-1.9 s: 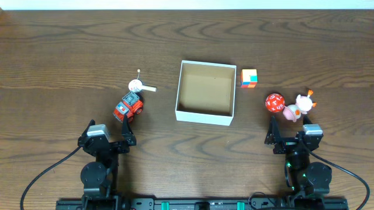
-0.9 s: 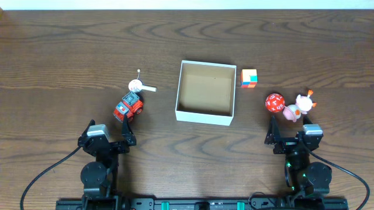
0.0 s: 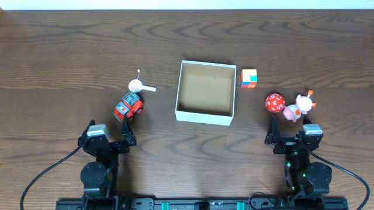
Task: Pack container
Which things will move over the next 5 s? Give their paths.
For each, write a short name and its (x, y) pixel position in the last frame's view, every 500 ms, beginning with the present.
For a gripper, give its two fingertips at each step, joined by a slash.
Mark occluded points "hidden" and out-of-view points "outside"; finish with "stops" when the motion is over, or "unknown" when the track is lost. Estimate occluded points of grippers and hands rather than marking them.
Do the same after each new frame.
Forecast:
right gripper: (273, 116)/(306, 116) (273, 116)/(306, 116) (273, 116)/(306, 116) (273, 116)/(306, 116) (273, 116)/(306, 116) (286, 113)/(324, 114) (290, 104)/(330, 104) (282, 93)/(319, 92) (271, 83)/(306, 82) (256, 74)/(288, 72) (242, 74)/(269, 72)

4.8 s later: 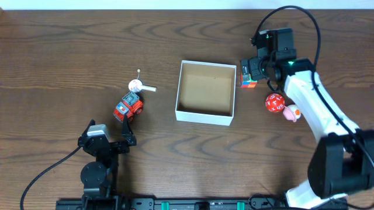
multicoloured puzzle cube: (249, 78) (249, 78) (249, 78) (249, 78) hidden hidden hidden hidden (212, 71) (204, 83) (201, 86)
right gripper: (244, 71)/(273, 69) (238, 75)/(265, 72) (235, 75)/(262, 72) (238, 76)/(263, 74) (240, 77)/(260, 76) (241, 79)/(257, 78) (246, 71)/(262, 70) (234, 70)/(250, 67) (210, 74)/(226, 69) (202, 82)/(220, 77) (208, 81)/(232, 77)

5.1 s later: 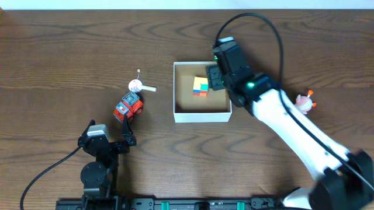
left gripper: (92, 120)/(125, 115) (92, 120)/(125, 115) (92, 120)/(125, 115) (105, 118)/(137, 117) (93, 116)/(130, 113) (104, 99)/(138, 101) (110, 97)/(139, 109) (114, 99)/(138, 110) (119, 100)/(137, 112) stops
right gripper: (209, 80)/(235, 76) (264, 75)/(298, 75) (274, 77)/(308, 79) stops

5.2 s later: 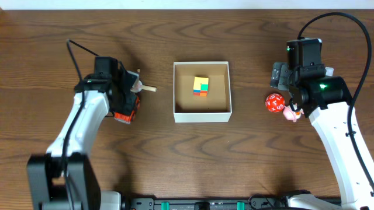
red toy fire truck: (127, 108) (150, 84) (193, 83) (196, 88) (195, 92) (193, 96) (194, 100) (197, 105) (194, 107) stops
left gripper: (119, 103)/(136, 109) (137, 82)/(153, 90) (180, 81)/(194, 93) (185, 84)/(198, 97) (186, 87)/(198, 100) (186, 91)/(195, 104) (188, 93)/(195, 108) (194, 97)/(197, 113) (191, 97)/(194, 114) (190, 92)/(194, 112) (134, 81)/(163, 92)

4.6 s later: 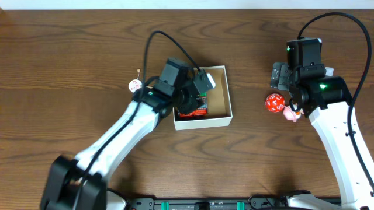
white rattle drum with wooden handle: (140, 86) hidden (140, 86) (140, 86) (140, 86) (140, 86) hidden hidden hidden hidden (142, 73)
left gripper: (189, 90)/(194, 112) (129, 80)/(158, 88) (111, 80)/(140, 77) (120, 89)/(145, 81) (129, 92)/(151, 81) (138, 96)/(157, 82) (141, 96)/(154, 84) (143, 96)/(151, 85) (144, 93)/(148, 85) (143, 87)/(145, 82) (138, 80)/(143, 77)

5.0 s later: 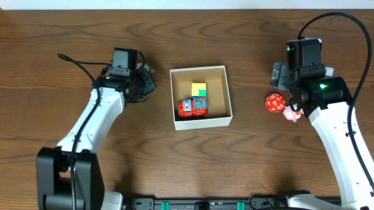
white rattle drum with wooden handle: (142, 73) (169, 76) (182, 79) (184, 82) hidden (183, 92) stops
left gripper: (138, 80)/(143, 77) (164, 84)/(168, 83) (177, 88)/(182, 88) (178, 92)/(184, 92) (170, 92)/(184, 91) (148, 86)/(176, 84) (115, 85)/(148, 82) stops
right gripper: (274, 77)/(308, 79) (274, 77)/(308, 79) (274, 77)/(308, 79) (274, 77)/(308, 79) (274, 77)/(308, 79) (274, 77)/(308, 79) (273, 77)/(307, 79) (269, 76)/(303, 79) (267, 79)/(300, 83) (278, 89)/(305, 100) (286, 96)/(309, 113)

